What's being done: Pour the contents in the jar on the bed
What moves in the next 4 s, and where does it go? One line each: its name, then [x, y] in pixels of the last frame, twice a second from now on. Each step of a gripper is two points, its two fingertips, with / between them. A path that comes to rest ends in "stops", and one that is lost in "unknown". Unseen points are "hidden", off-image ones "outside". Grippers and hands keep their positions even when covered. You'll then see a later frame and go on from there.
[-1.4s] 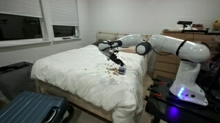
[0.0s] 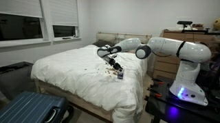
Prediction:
gripper: [122, 70]/[121, 71] [122, 71]/[121, 73] [121, 72]/[119, 74] [120, 72]/[119, 74] [120, 72]/[118, 74] [119, 69]/[117, 72] [118, 67]/[116, 70] [118, 66]/[115, 69] [110, 63]/[107, 66]

